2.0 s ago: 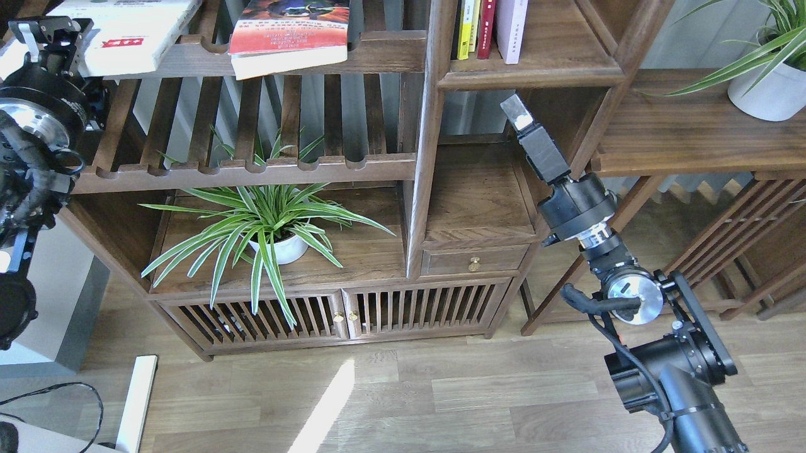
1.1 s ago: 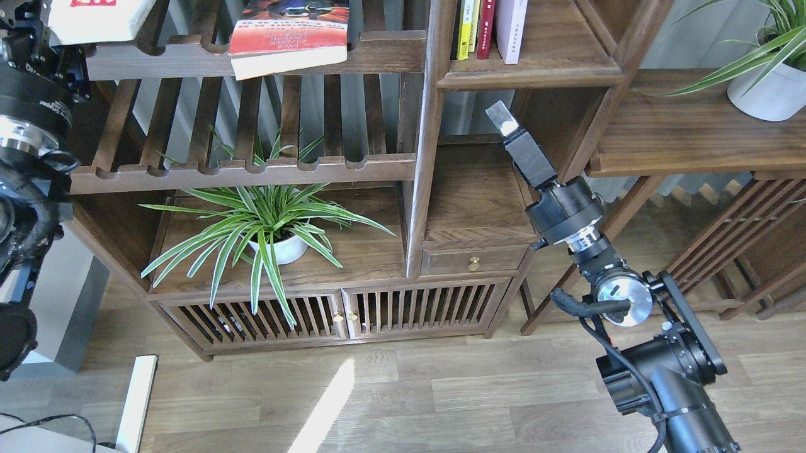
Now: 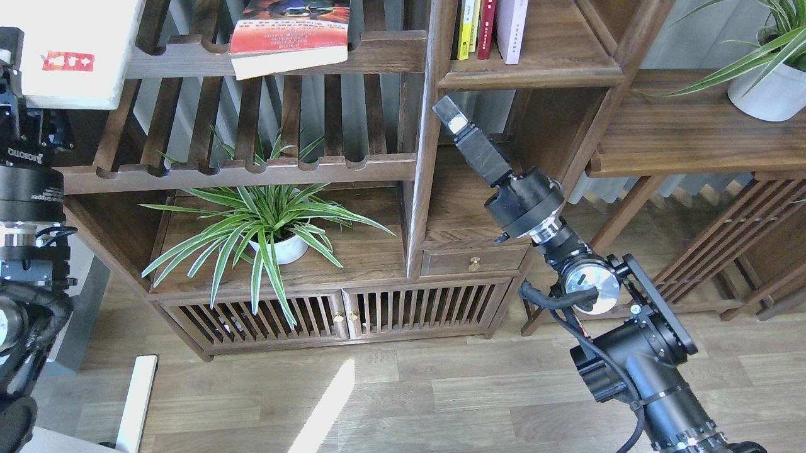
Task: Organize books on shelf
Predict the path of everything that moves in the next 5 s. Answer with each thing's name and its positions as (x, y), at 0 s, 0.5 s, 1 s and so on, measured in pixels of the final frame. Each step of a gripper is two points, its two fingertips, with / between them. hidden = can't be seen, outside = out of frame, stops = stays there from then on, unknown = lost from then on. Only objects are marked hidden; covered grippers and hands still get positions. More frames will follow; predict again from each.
white book with red logo: (73, 38) (103, 65) (101, 61) (108, 58) (173, 53) (248, 67) (287, 73) (304, 78) (310, 79) stops
robot's left gripper: (36, 28)/(41, 28) (93, 78)/(98, 80) (85, 67)/(90, 68) (101, 61)/(106, 62) (177, 54)/(181, 56) (254, 75)/(256, 76) (276, 84)/(278, 85) (295, 90)/(297, 92) (300, 94)/(302, 96) (299, 101)/(302, 104) (298, 107)/(305, 113)
robot's right gripper: (473, 80)/(420, 126) (455, 74)/(403, 124) (433, 91)/(386, 143) (425, 98)/(380, 150) (424, 101)/(379, 152) (413, 68)/(367, 124) (409, 52)/(362, 111) (389, 43)/(343, 105) (370, 42)/(331, 98) (355, 47)/(320, 100) (341, 53)/(320, 85)

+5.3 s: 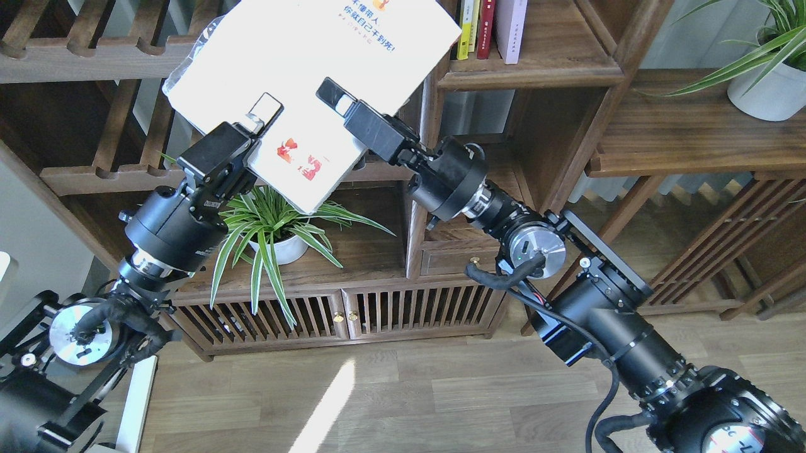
white book with red logo: (311, 81) (314, 80) (317, 78) (354, 68) (405, 55) (469, 40) (579, 22) (643, 18) (611, 15) stops
robot's left gripper: (286, 98)/(304, 113) (266, 87)/(310, 123) (227, 76)/(297, 133) (195, 91)/(268, 143) (107, 109)/(187, 146) (72, 124)/(151, 152) (72, 135)/(149, 161) (76, 135)/(153, 162) (83, 138)/(158, 164) stops
robot's right gripper: (328, 74)/(321, 85) (327, 78)/(324, 81) (326, 77)/(324, 81) (331, 70)/(328, 73) (363, 56)/(361, 58) (471, 43)/(469, 44) (579, 20)/(578, 21) outside outside outside outside

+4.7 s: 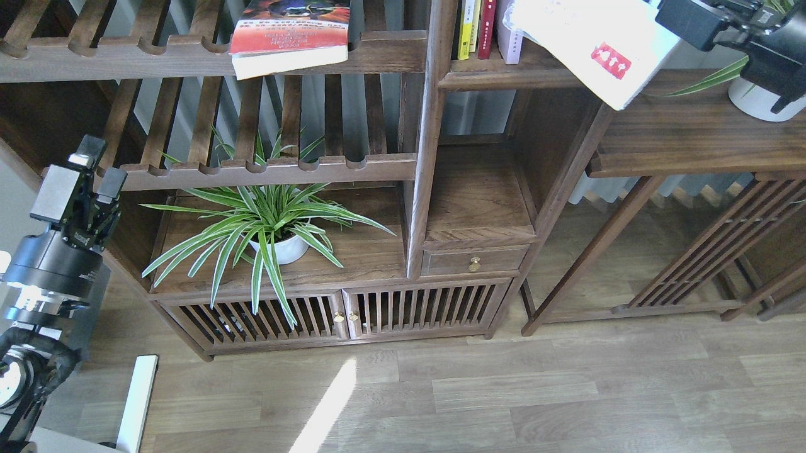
white book with red logo: (607, 13) (612, 15) (610, 18) (604, 12) (604, 10) (607, 10) (591, 5) (596, 3) (590, 0) (576, 0) (570, 0)
robot's left gripper: (86, 139)/(161, 166) (85, 141)/(160, 167) (85, 144)/(159, 169) (84, 145)/(158, 171) (86, 146)/(160, 172) (85, 148)/(159, 174) (87, 150)/(161, 175) (85, 151)/(159, 176) (85, 156)/(158, 180) stops

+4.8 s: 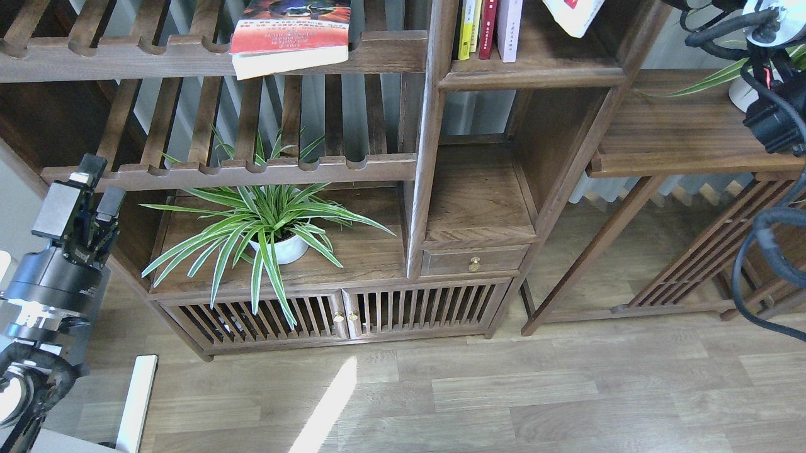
white book with red logo: (574, 0) (561, 1) (547, 5) (542, 3) (539, 3) (540, 10) (537, 7) (536, 5) (530, 22) stops
robot's left gripper: (86, 159)/(159, 183) (87, 159)/(160, 183) (85, 174)/(156, 196) (90, 177)/(160, 199) stops

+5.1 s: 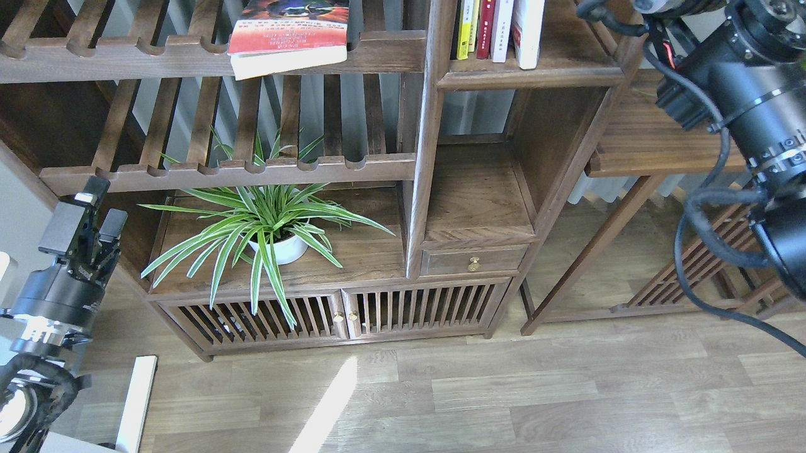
robot's left gripper: (90, 183)/(159, 203) (91, 182)/(160, 202) (92, 176)/(162, 197) (101, 159)/(170, 182) (114, 75)/(189, 107) (203, 68)/(270, 105) (253, 55)/(320, 93) (241, 64)/(307, 82) (255, 65)/(319, 85) (261, 40)/(325, 63) (259, 33)/(318, 54)
robot's right gripper: outside outside outside outside outside outside/(591, 45) outside/(582, 30) outside/(580, 27) outside/(582, 14) stops

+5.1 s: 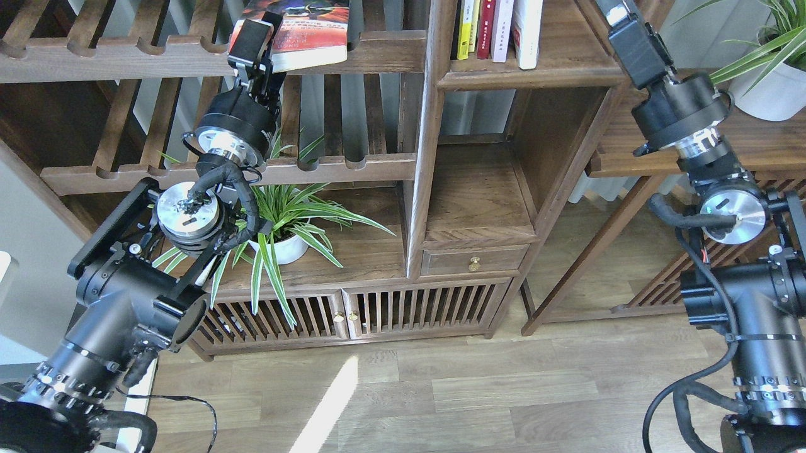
red illustrated book: (291, 28) (291, 28) (291, 28) (291, 28) (290, 27) (287, 19) (285, 12) (286, 20) (285, 32) (264, 35) (282, 39)
robot's left gripper: (262, 33)/(317, 53) (269, 22)/(311, 37) (267, 24)/(304, 37) (263, 27)/(300, 39) (266, 24)/(284, 30) (261, 9)/(266, 10) outside (260, 16)/(262, 16) (257, 39)/(259, 40) (233, 39)/(235, 40) (253, 37)/(256, 38)
robot's right gripper: outside/(581, 15) outside/(581, 15) outside/(581, 14) outside/(579, 13) outside/(580, 12) outside/(576, 13) outside/(518, 29) (539, 11)/(477, 57) (539, 60)/(483, 100) (541, 59)/(483, 99) (505, 67)/(452, 111)

